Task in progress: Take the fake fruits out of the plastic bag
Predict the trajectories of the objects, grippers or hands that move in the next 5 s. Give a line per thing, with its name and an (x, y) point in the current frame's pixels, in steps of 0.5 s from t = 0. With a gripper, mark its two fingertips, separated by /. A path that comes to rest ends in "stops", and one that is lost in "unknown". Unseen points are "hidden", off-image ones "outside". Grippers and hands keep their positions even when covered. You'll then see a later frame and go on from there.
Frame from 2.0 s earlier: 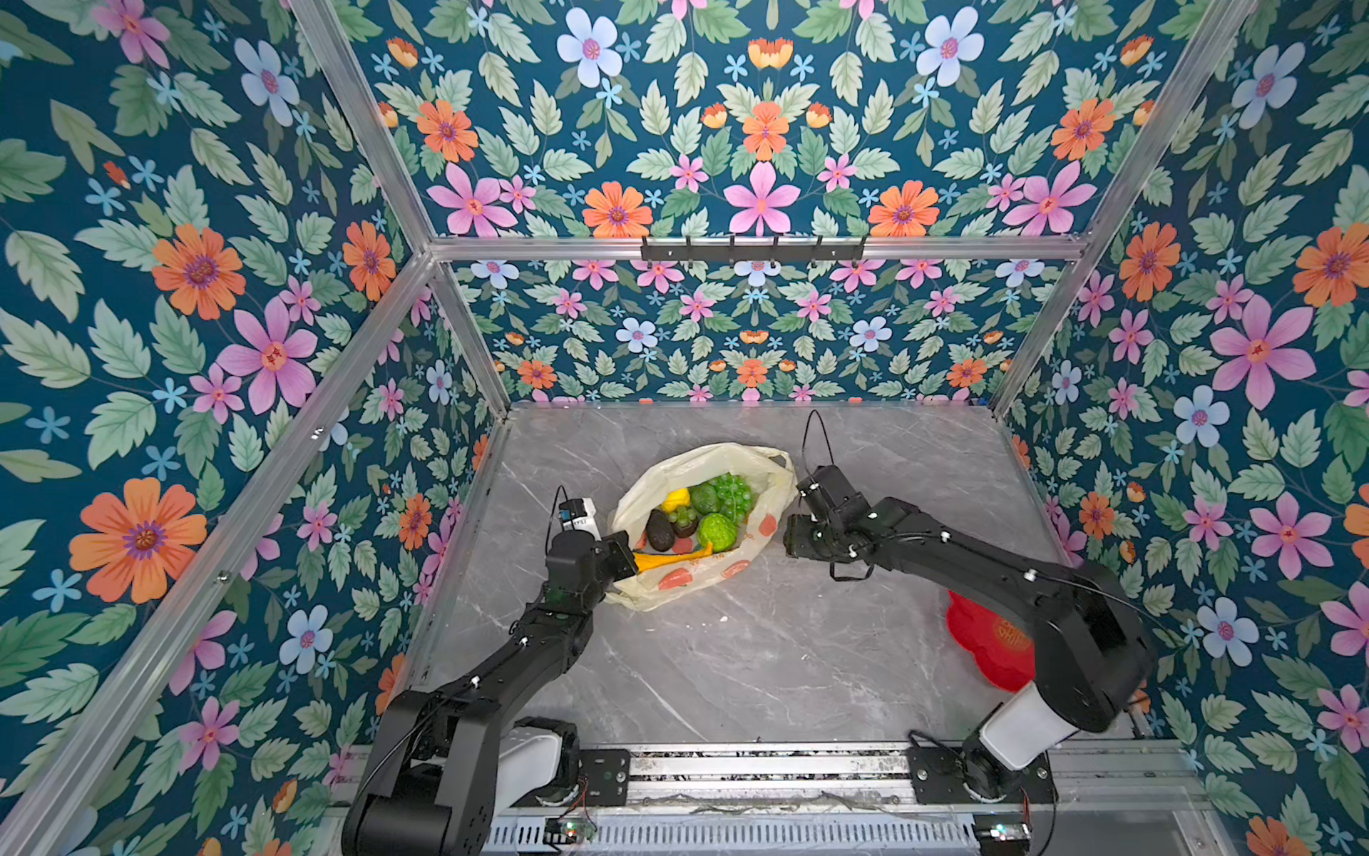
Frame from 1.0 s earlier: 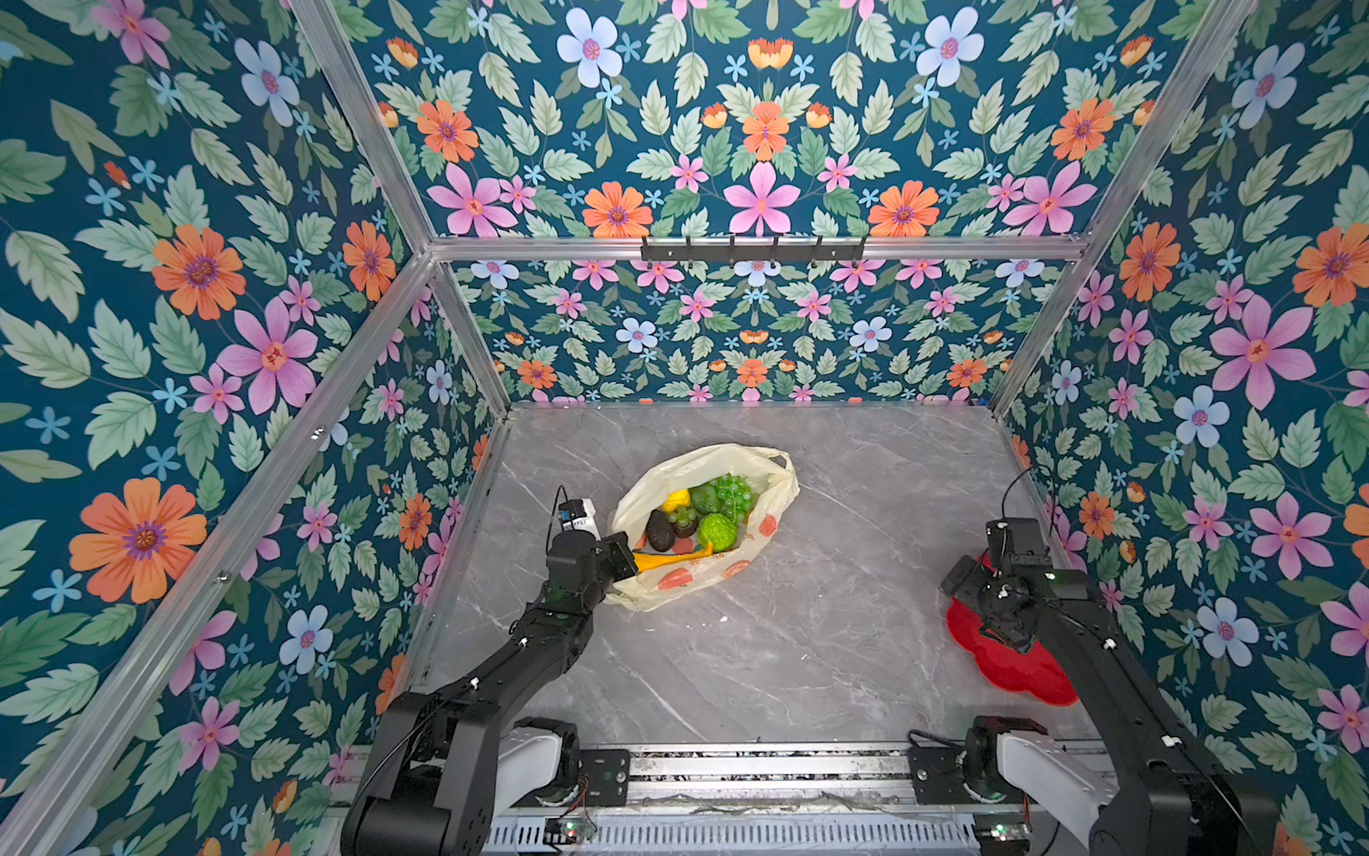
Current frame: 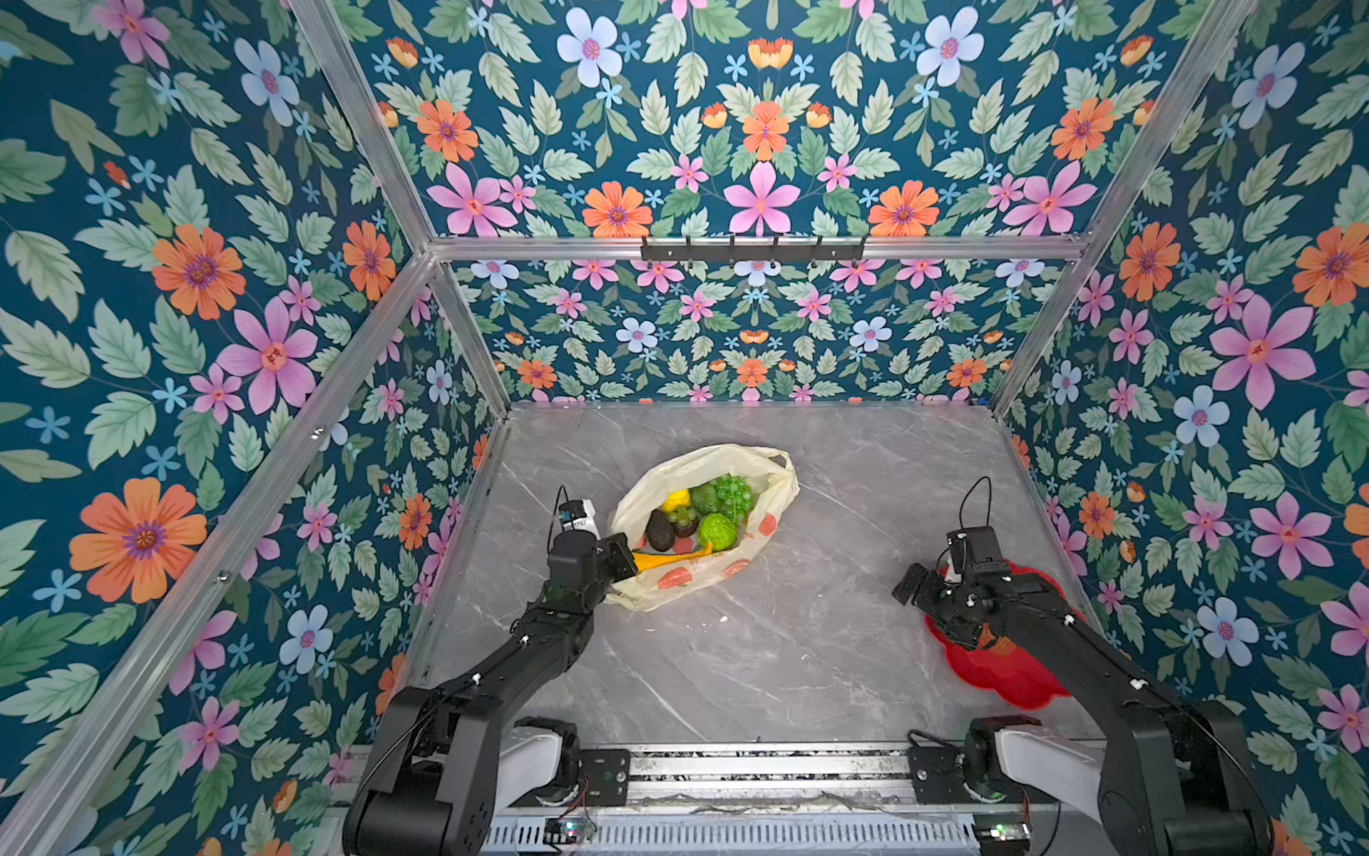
red flower-shaped bowl: (1007, 636) (943, 625) (905, 616) (905, 616) (905, 616) (887, 618) (846, 626) (832, 631) stops
robot's left gripper: (623, 536)/(623, 536) (623, 537)/(623, 537) (623, 536)/(623, 536) (623, 537)/(623, 537) (624, 536)/(624, 536) (625, 537)/(625, 537) (625, 537)/(625, 537) (626, 537)/(626, 537) (627, 537)/(627, 537) (638, 537)/(638, 537) (666, 535)/(666, 535)
robot's right gripper: (892, 594)/(937, 627) (822, 591)/(871, 608) (810, 573)/(863, 579) (914, 554)/(968, 581) (932, 561)/(974, 600) (902, 563)/(946, 594) (850, 572)/(897, 591) (841, 554)/(891, 570) (783, 496)/(830, 504) (765, 494)/(791, 499) (806, 517)/(821, 520)

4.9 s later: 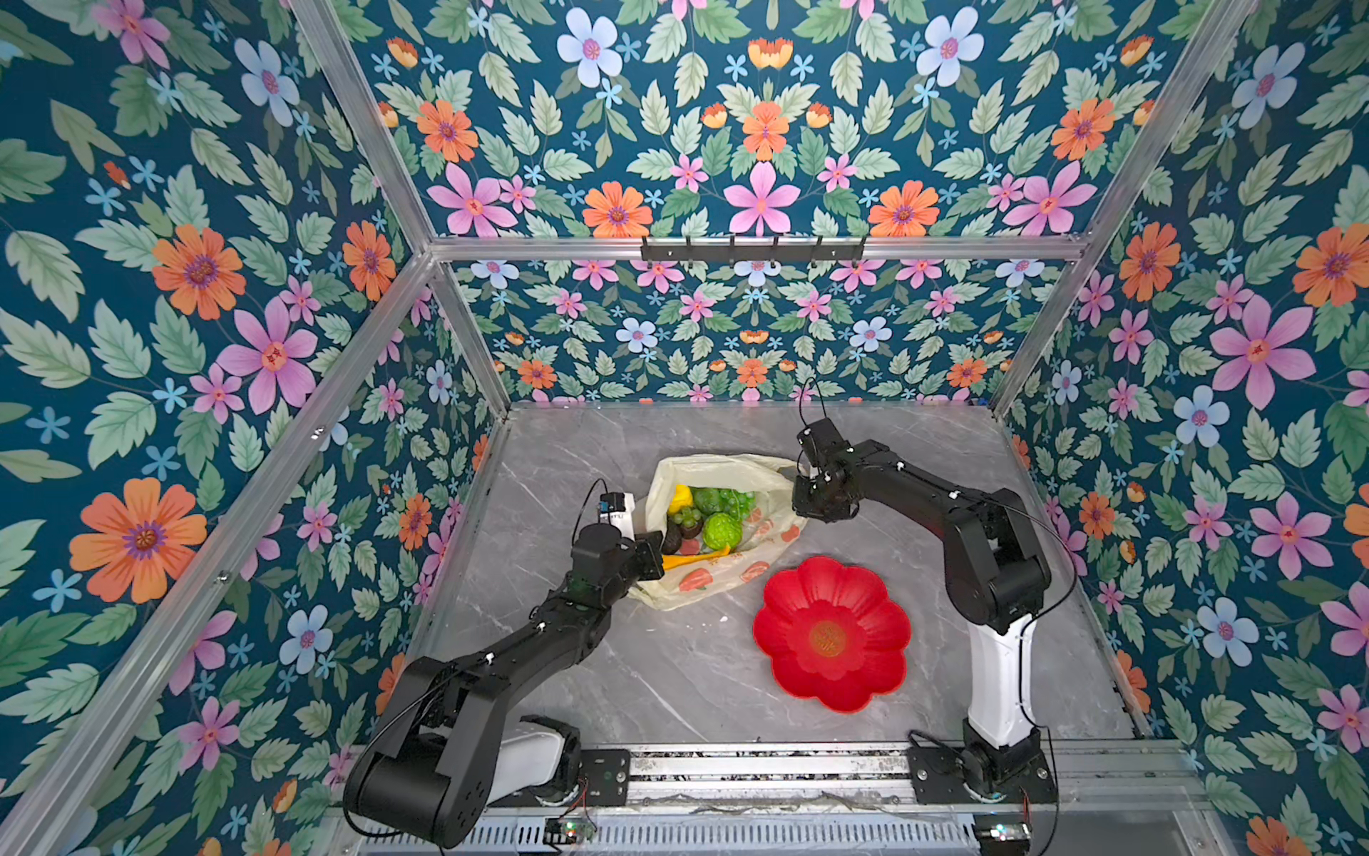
bumpy light green fruit: (721, 531) (742, 536) stops
green avocado: (706, 499) (728, 503) stops
yellow lemon: (680, 499) (703, 502) stops
green grape bunch: (736, 501) (760, 509) (768, 511) (768, 511) (767, 508) (766, 505) hidden hidden hidden hidden hidden
small dark fruit with green top: (689, 518) (710, 519) stops
robot's right gripper: (799, 511)/(814, 514) (829, 535)/(844, 539) (830, 530)/(858, 536) (764, 506)/(799, 504) (727, 498)/(760, 493) (737, 466)/(770, 461) (740, 516)/(771, 510) (731, 537)/(764, 533) (729, 539)/(762, 535) (732, 535)/(762, 532) (734, 526)/(762, 526)

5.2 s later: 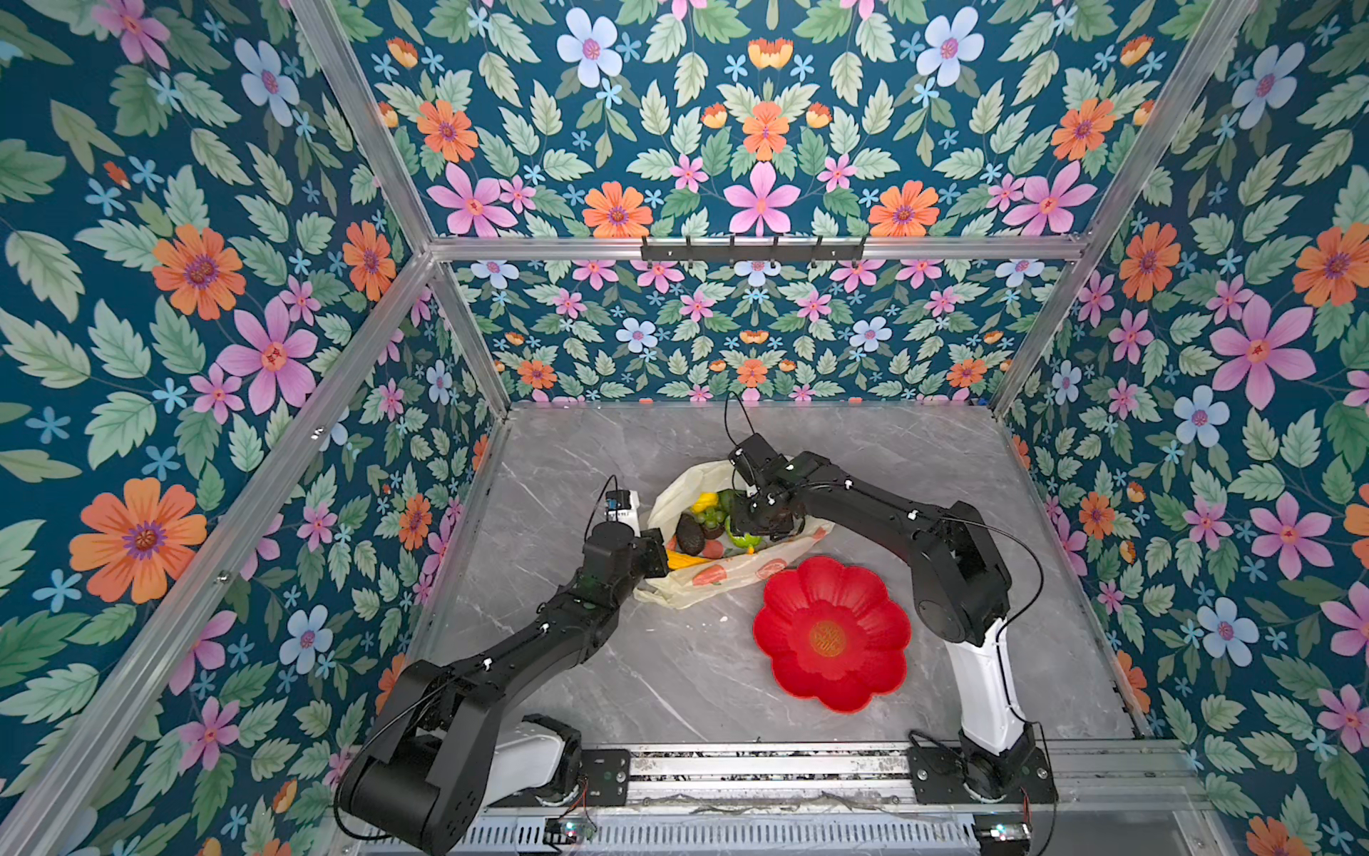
bumpy light green fruit: (747, 535) (745, 530) (750, 521) (766, 527) (799, 561) (832, 594) (844, 613) (849, 618) (859, 620) stops
robot's right gripper: (733, 528)/(761, 527) (728, 537)/(767, 535) (731, 525)/(764, 523) (738, 514)/(772, 513) (782, 544)/(818, 544) (820, 599)/(857, 602) (816, 613)/(852, 618) (828, 618)/(865, 625) (848, 620)/(884, 628) (840, 619)/(884, 630) (839, 612)/(889, 624)

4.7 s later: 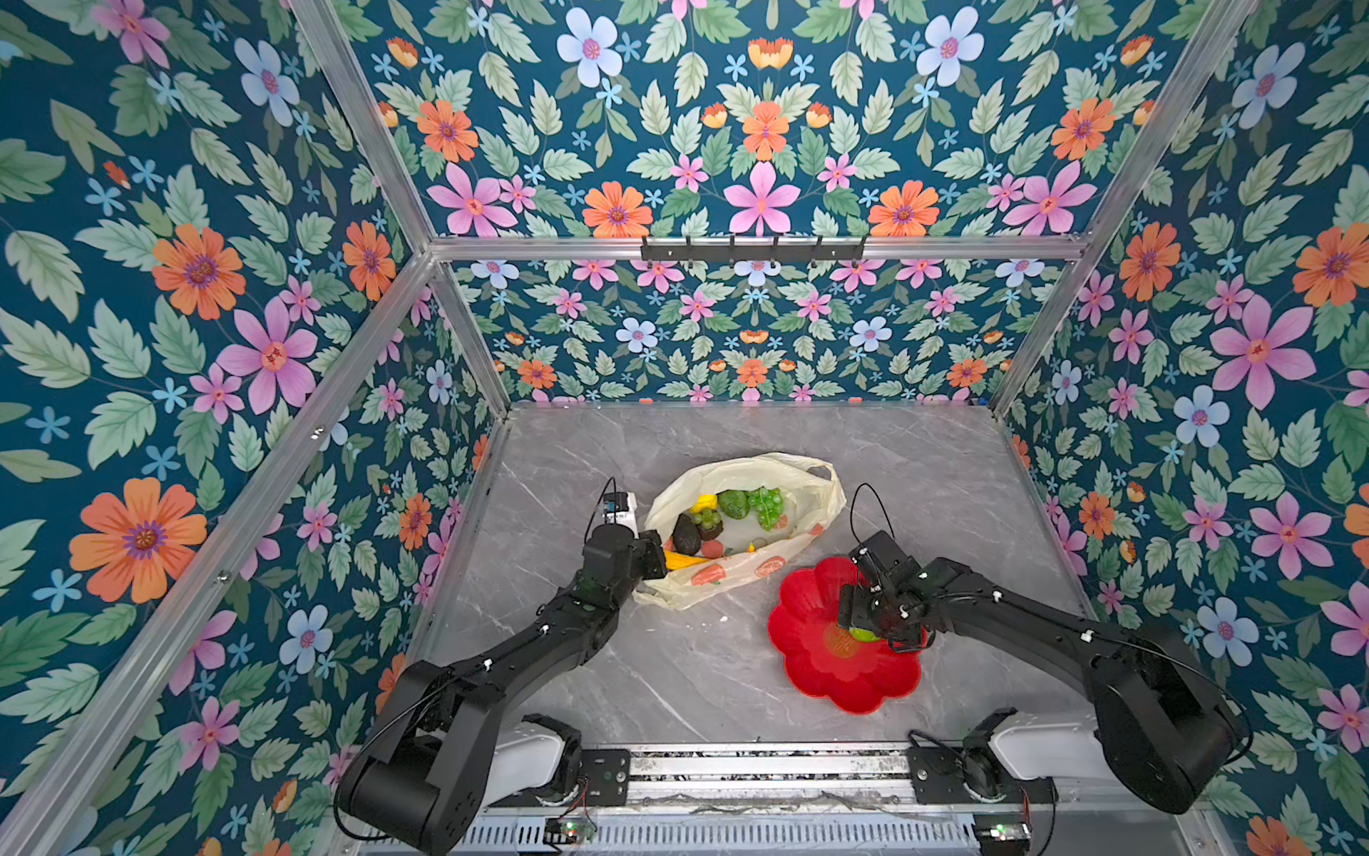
green avocado: (734, 503) (734, 503) (734, 503) (734, 503) (734, 503) (734, 503) (731, 503) (731, 503) (733, 503) (743, 506) (762, 516)
robot's right gripper: (838, 619)/(886, 630) (842, 594)/(891, 606) (789, 534)/(827, 537) (726, 512)/(756, 512) (722, 498)/(746, 498) (721, 492)/(748, 490) (716, 496)/(745, 492) (715, 502)/(744, 498) (720, 503)/(747, 499) (721, 506)/(749, 502) (742, 515)/(771, 512)

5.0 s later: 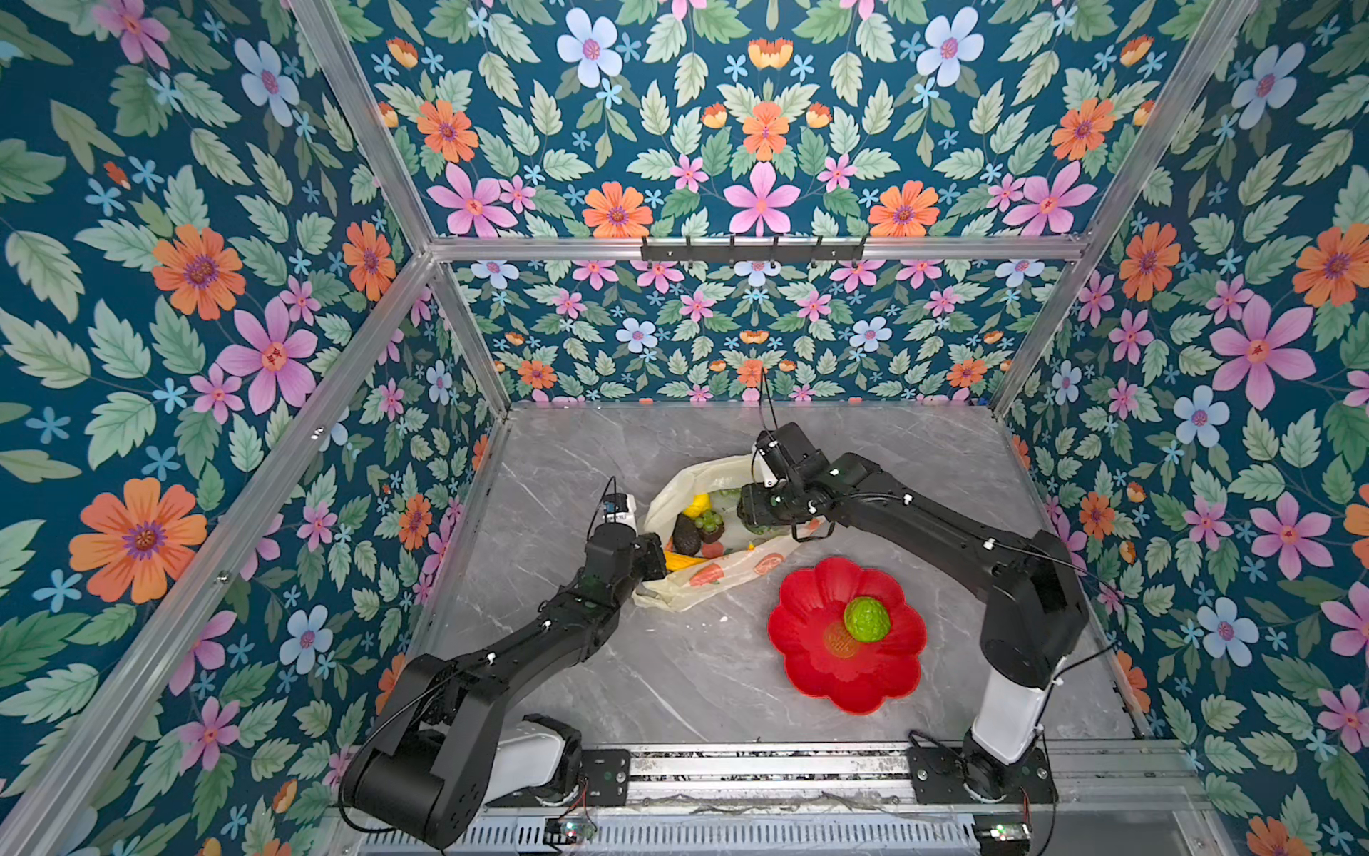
green avocado: (757, 511) (821, 574) (860, 644) (872, 664) stops
robot's right gripper: (740, 512)/(768, 510) (797, 576)/(828, 572) (837, 642)/(868, 639) (851, 664)/(883, 659) (861, 669)/(892, 663) (860, 671)/(898, 664) (863, 671)/(905, 663) (862, 661)/(907, 655) (818, 588)/(860, 585) (715, 528)/(746, 524) (684, 513)/(713, 505)

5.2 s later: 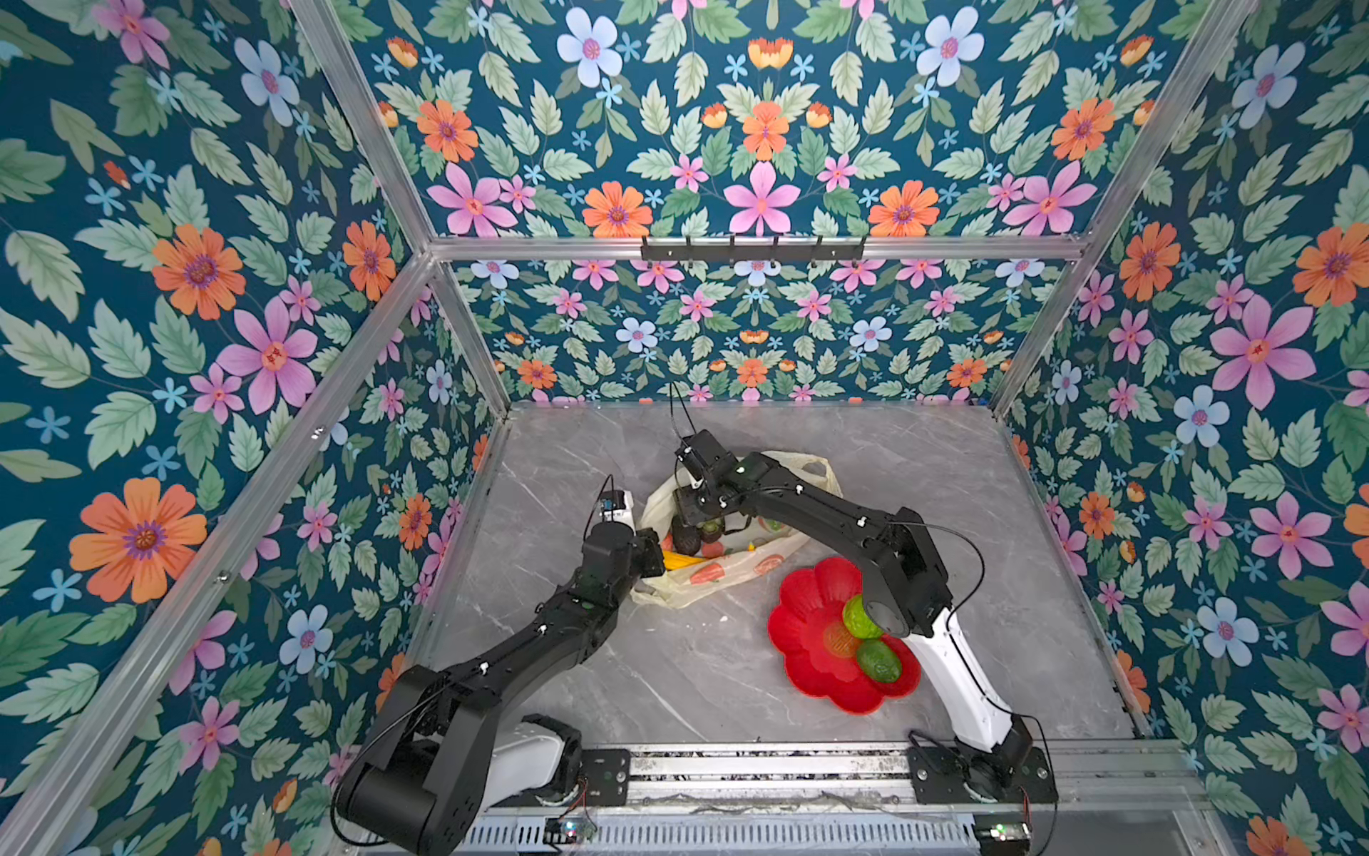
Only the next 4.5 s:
yellow lemon: (697, 507) (702, 507) (712, 509) (712, 509) (717, 509) (717, 509) (722, 513) (727, 517) (729, 516) (738, 524)
robot's right gripper: (681, 509)/(710, 500) (676, 502)/(700, 492) (674, 495)/(701, 482) (692, 503)/(732, 488) (682, 494)/(710, 481) (686, 495)/(714, 482) (696, 505)/(727, 489) (702, 511)/(735, 492) (706, 507)/(731, 493) (711, 503)/(738, 493)

